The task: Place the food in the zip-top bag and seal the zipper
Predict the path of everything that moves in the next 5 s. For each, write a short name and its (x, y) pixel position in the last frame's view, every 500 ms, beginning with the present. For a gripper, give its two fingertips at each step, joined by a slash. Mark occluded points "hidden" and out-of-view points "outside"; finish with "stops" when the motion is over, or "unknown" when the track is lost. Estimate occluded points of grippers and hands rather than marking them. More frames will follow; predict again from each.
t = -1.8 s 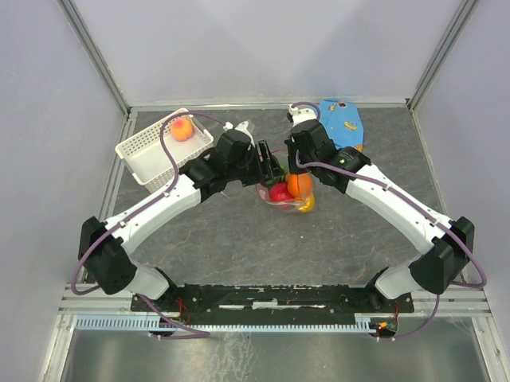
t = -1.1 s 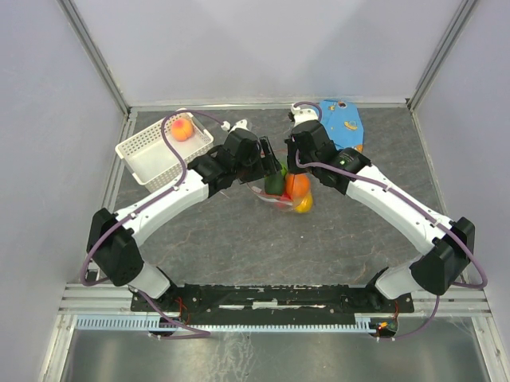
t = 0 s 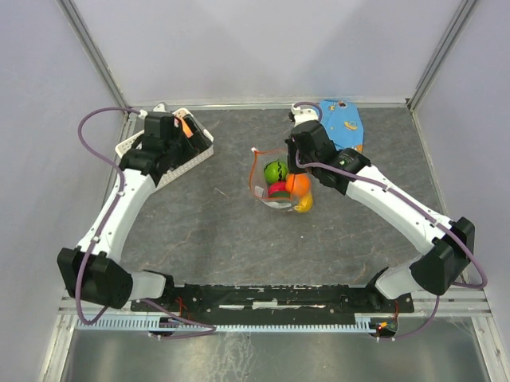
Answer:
peach: (182, 129) (182, 129) (182, 130) (181, 133) (179, 135) (183, 139) (201, 155) (232, 171) (255, 178) (262, 178) (264, 176)
robot's left gripper: (189, 157)/(211, 143) (169, 154)/(188, 138) (170, 138)/(186, 123) (175, 136)/(190, 122) (173, 142)/(188, 129) (176, 145)/(193, 132) (194, 157)/(212, 147) (226, 173)/(244, 171) (256, 181)/(274, 180) (252, 179)/(273, 174) (251, 176)/(274, 170)
robot's right gripper: (290, 160)/(290, 160) (290, 160)/(290, 160) (289, 161)/(289, 161) (291, 164)/(291, 164) (292, 166)/(292, 166) (288, 166)/(288, 166) (282, 168)/(282, 168) (281, 168)/(281, 168) stops

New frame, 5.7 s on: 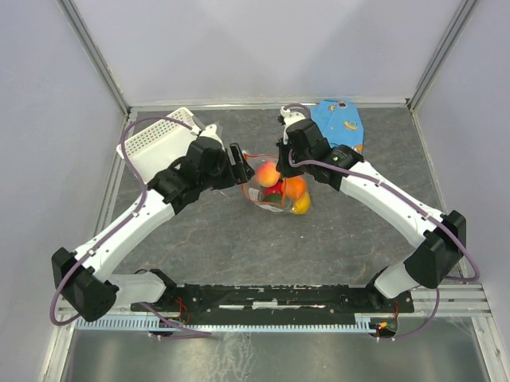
peach: (268, 174) (258, 175) (246, 177) (235, 181) (237, 184) (240, 188) (244, 192) (254, 196) stops
dark green avocado: (274, 200) (271, 199) (262, 203) (249, 211) (253, 211) (260, 210) (267, 210) (277, 212) stops
clear zip-top bag with orange zipper: (277, 184) (270, 183) (259, 185) (245, 191) (246, 192) (249, 193) (253, 195) (261, 200) stops
orange: (294, 187) (285, 186) (272, 188) (257, 190) (258, 190) (263, 190) (268, 189) (272, 191) stops
small green watermelon: hidden (264, 171) (248, 181) (222, 198) (226, 199) (230, 201) (235, 204) (244, 208) (243, 208) stops
red apple: (273, 190) (264, 191) (250, 198) (233, 211) (237, 212) (244, 214) (252, 214) (262, 216) stops
yellow lemon: (300, 205) (289, 206) (276, 210) (260, 215) (265, 215) (272, 214) (278, 211) (288, 209) stops
robot's left gripper: (233, 177)/(253, 172) (248, 179)/(248, 179) (241, 175)/(241, 175) (239, 180)/(239, 180) (238, 181)/(238, 181) (217, 175)/(231, 169) (199, 176)/(216, 174) (211, 175)/(223, 187) (209, 178)/(221, 198) (226, 190)/(234, 208) (233, 186)/(233, 187)
robot's right gripper: (278, 167)/(278, 167) (277, 169)/(277, 169) (271, 174)/(281, 169) (277, 204)/(294, 186) (268, 204)/(274, 192) (277, 192)/(277, 192) (285, 188)/(285, 188) (293, 191)/(293, 191) stops

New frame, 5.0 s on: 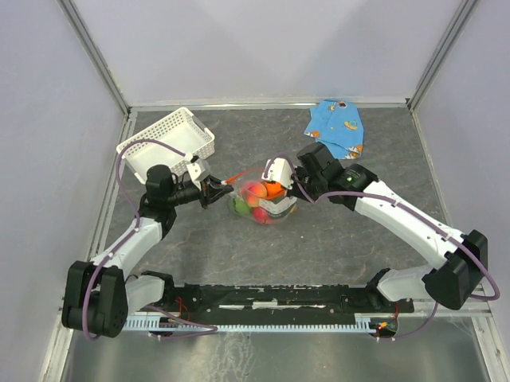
peach: (254, 193) (249, 197) (246, 199) (247, 201) (246, 202) (246, 202) (245, 203) (245, 201) (245, 201) (244, 196) (246, 189)
clear zip-top bag with orange zipper: (261, 197) (258, 197) (255, 201) (254, 205) (254, 206) (254, 206) (254, 206) (253, 206) (257, 206) (257, 201) (259, 195)
small green watermelon: (241, 205) (237, 208) (234, 211) (233, 212) (232, 213) (232, 214) (232, 214) (231, 213) (235, 214) (236, 210) (239, 203)
red apple: (262, 213) (259, 214) (255, 216) (255, 217) (256, 217) (256, 217) (256, 217) (254, 217) (255, 222) (256, 219) (257, 211)
yellow lemon: (288, 206) hidden hidden hidden hidden hidden hidden hidden (281, 220) (282, 214) (284, 206)
robot's left gripper: (232, 186)/(233, 188) (231, 193)/(231, 193) (230, 195)/(230, 195) (230, 196)/(230, 196) (231, 197)/(231, 197) (231, 198)/(231, 198) (231, 199)/(231, 199) (228, 195)/(228, 195) (222, 187)/(222, 187) (215, 180)/(215, 180) (217, 174)/(217, 174)
robot's right gripper: (296, 191)/(296, 191) (290, 191)/(292, 183) (257, 192)/(258, 171) (232, 202)/(230, 183) (229, 199)/(228, 184) (225, 197)/(224, 190) (224, 195)/(224, 195) (236, 190)/(236, 190) (259, 184)/(259, 184) (286, 182)/(286, 182) (304, 178)/(304, 178)

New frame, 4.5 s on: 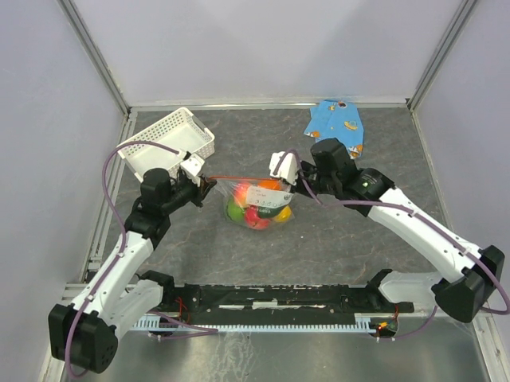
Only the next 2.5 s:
peach: (244, 195) (246, 188) (248, 201) (242, 228) stops
dark green avocado: (269, 210) (271, 205) (273, 220) (280, 232) stops
clear zip-top bag with orange zipper: (257, 201) (260, 194) (261, 207) (264, 228) stops
orange: (269, 189) (272, 182) (273, 196) (272, 215) stops
red apple: (256, 218) (257, 210) (257, 223) (258, 229) stops
robot's left gripper: (215, 180)/(215, 180) (217, 175)/(217, 175) (212, 186)/(215, 188) (182, 180)/(207, 189) (131, 203)/(157, 195) (127, 210)/(153, 198)
robot's right gripper: (290, 181)/(290, 181) (305, 179)/(305, 179) (307, 200)/(308, 199) (316, 204)/(337, 183) (364, 197)/(397, 194) (372, 198)/(405, 199)

